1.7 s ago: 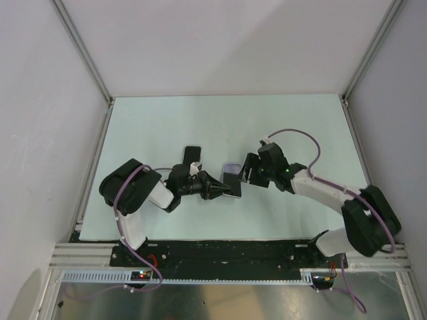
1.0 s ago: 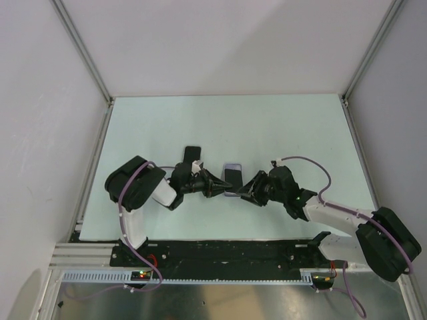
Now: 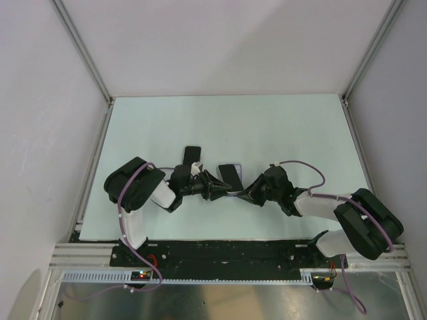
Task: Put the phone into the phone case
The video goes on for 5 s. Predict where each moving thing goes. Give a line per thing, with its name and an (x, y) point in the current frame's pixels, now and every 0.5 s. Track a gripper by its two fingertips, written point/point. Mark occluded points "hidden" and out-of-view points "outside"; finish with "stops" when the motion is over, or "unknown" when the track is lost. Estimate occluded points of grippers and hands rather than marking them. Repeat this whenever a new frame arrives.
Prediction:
robot's left gripper: (231, 191)/(232, 187) (229, 195)/(230, 193) (223, 202)/(225, 200) (217, 181)/(218, 181) (213, 183)/(216, 182) (215, 183)/(216, 182) (218, 178)/(220, 178) (221, 173)/(222, 173) (223, 171)/(224, 171) stops
robot's right gripper: (238, 195)/(238, 195) (241, 192)/(243, 194) (239, 175)/(245, 178) (239, 172)/(248, 175) (237, 171)/(245, 174) (239, 170)/(242, 171) (244, 168)/(245, 169) (243, 168)/(244, 169) (247, 163)/(250, 164) (250, 168)/(250, 168) (245, 166)/(245, 166)

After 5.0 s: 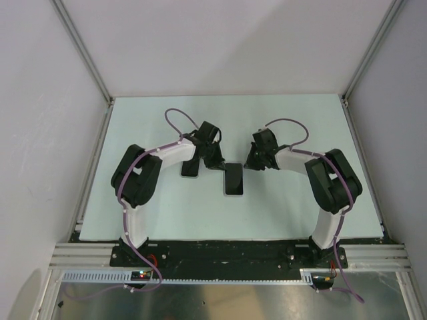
robot's left gripper: (225, 169)/(226, 169) (220, 171)/(222, 170) (221, 175)/(222, 174) (223, 172)/(224, 172) (216, 179)/(219, 178) (221, 186)/(224, 185) (223, 186)/(226, 186) (224, 188)/(226, 188) (225, 188)/(226, 188) (228, 187)/(229, 187) (230, 186)/(230, 186)
robot's right gripper: (245, 166)/(245, 166) (243, 166)/(243, 166) (242, 166)/(242, 166) (241, 166)/(241, 166) (243, 165)/(250, 167) (245, 191)/(250, 192) (242, 189)/(245, 190) (242, 191)/(243, 191) (242, 190)/(243, 190) (247, 181)/(251, 181) (248, 183)/(249, 183)

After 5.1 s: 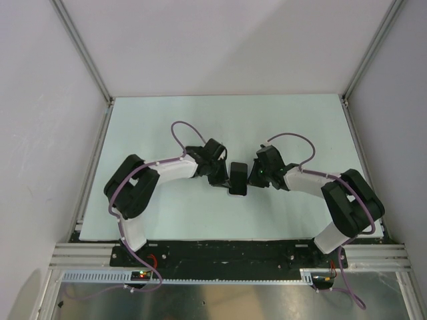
robot's left gripper: (230, 187)/(231, 186) (231, 187)/(231, 187) (234, 186)/(235, 186) (233, 187)/(234, 187) (233, 188)/(233, 188) (232, 190)/(233, 189) (232, 190)/(232, 190) (233, 188)/(233, 188) (232, 189)/(235, 189) (225, 194)/(229, 194) (226, 193)/(231, 193)
robot's right gripper: (247, 183)/(247, 183) (245, 182)/(247, 182) (238, 174)/(252, 180) (233, 165)/(246, 173) (233, 165)/(246, 173) (234, 166)/(246, 173) (234, 166)/(247, 174) (235, 167)/(249, 174) stops

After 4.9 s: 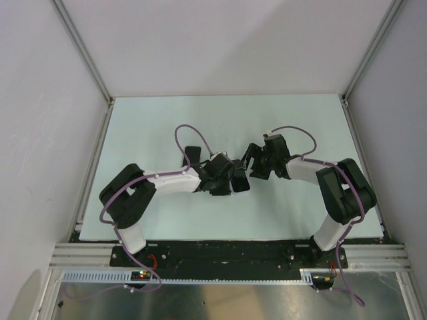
black smartphone: (239, 176) (239, 176) (239, 176) (239, 176) (239, 176) (239, 176) (239, 176) (238, 176) (237, 177) (233, 186) (235, 190)
translucent lilac phone case: (239, 177) (239, 177) (239, 177) (239, 177) (239, 177) (239, 177) (239, 177) (238, 177) (237, 178) (233, 187) (235, 191)
robot's left gripper: (226, 194)/(230, 193) (229, 190)/(233, 190) (231, 188)/(234, 187) (232, 188)/(234, 188) (232, 190)/(233, 190) (233, 191)/(233, 191) (234, 190)/(234, 190) (227, 189)/(233, 189) (205, 176)/(210, 175) (200, 184)/(204, 182) (208, 184)/(211, 183)
robot's right gripper: (237, 167)/(250, 174) (237, 168)/(250, 174) (237, 168)/(250, 174) (237, 168)/(251, 174) (238, 168)/(252, 174) (237, 164)/(252, 170) (238, 158)/(252, 164) (236, 154)/(249, 160) (227, 155)/(237, 158) (209, 170)/(221, 170) (226, 172)/(240, 173)

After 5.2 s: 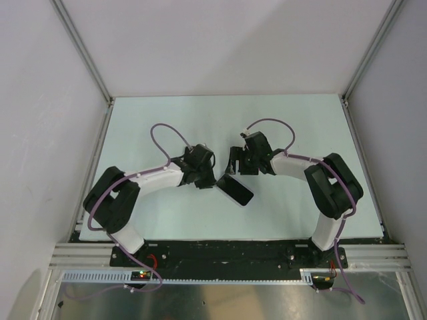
robot's left gripper: (213, 186)/(217, 185) (215, 185)/(217, 184) (216, 183)/(216, 183) (219, 179)/(219, 179) (214, 182)/(217, 182) (216, 185)/(219, 185) stops

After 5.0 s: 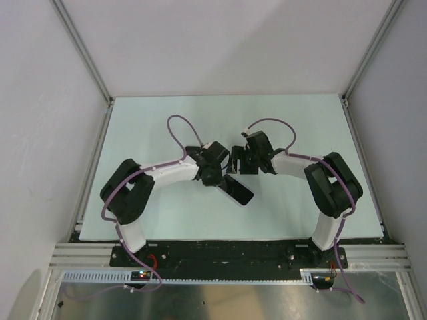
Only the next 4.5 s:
black smartphone: (235, 190) (235, 190) (235, 190) (235, 190) (235, 190) (235, 191) (235, 191) (235, 191) (231, 188) (233, 167)
translucent lilac phone case: (235, 191) (235, 191) (235, 191) (235, 191) (235, 191) (235, 191) (235, 191) (235, 191) (231, 188) (233, 167)
robot's left gripper: (217, 187)/(218, 187) (217, 188)/(218, 188) (217, 189)/(218, 188) (217, 189)/(218, 189) (217, 187)/(218, 187) (214, 182)/(222, 181) (205, 172)/(214, 169) (200, 172)/(209, 168) (194, 171)/(202, 167) (192, 176)/(200, 173)
robot's right gripper: (228, 171)/(241, 172) (228, 171)/(242, 172) (230, 172)/(245, 173) (233, 177)/(250, 175) (242, 177)/(259, 177) (234, 180)/(251, 179) (223, 186)/(240, 182) (224, 194)/(242, 184) (221, 186)/(237, 179) (226, 152)/(243, 152)

